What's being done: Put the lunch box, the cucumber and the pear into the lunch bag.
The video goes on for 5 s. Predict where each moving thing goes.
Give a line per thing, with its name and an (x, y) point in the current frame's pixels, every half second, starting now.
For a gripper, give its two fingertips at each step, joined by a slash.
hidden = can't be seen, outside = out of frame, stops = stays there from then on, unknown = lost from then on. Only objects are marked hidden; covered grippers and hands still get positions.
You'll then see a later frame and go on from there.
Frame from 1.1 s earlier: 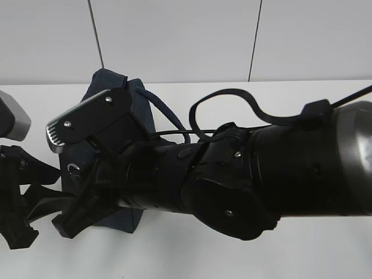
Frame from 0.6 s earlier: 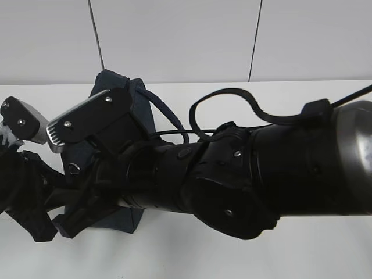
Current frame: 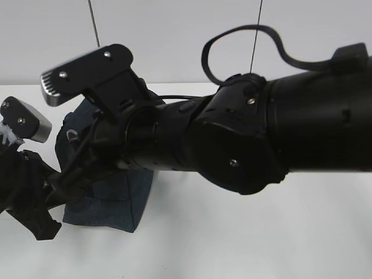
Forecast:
dark blue lunch bag: (109, 155) (112, 153) (115, 153) (119, 152) (121, 154) (124, 156) (125, 158) (122, 155) (119, 152) stops
robot's left gripper: (84, 190)/(85, 190) (86, 188)/(86, 189) (86, 189)/(87, 189) (88, 189)/(88, 190) (89, 189)/(89, 189) (89, 185)/(89, 185) (89, 185)/(89, 185) (86, 182)/(95, 194) (71, 155)/(83, 168) (32, 135)/(49, 145) (0, 187)/(19, 196)
robot's right gripper: (78, 144)/(78, 144) (112, 81)/(112, 81) (132, 62)/(132, 62) (154, 66)/(154, 66) (170, 71)/(170, 71) (167, 80)/(167, 80) (167, 85)/(168, 85) (162, 66)/(186, 63) (167, 57)/(192, 51) (208, 90)/(232, 82) (295, 144)/(322, 132)

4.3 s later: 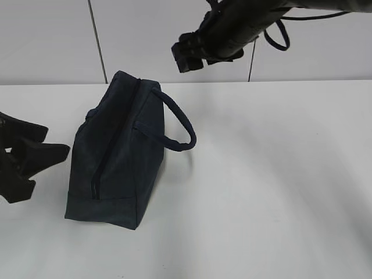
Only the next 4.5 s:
robot's left gripper: (50, 137)/(65, 150) (23, 160)/(40, 170) outside outside stops
robot's right gripper: (183, 66)/(208, 59) (250, 115)/(276, 105) outside outside outside stops

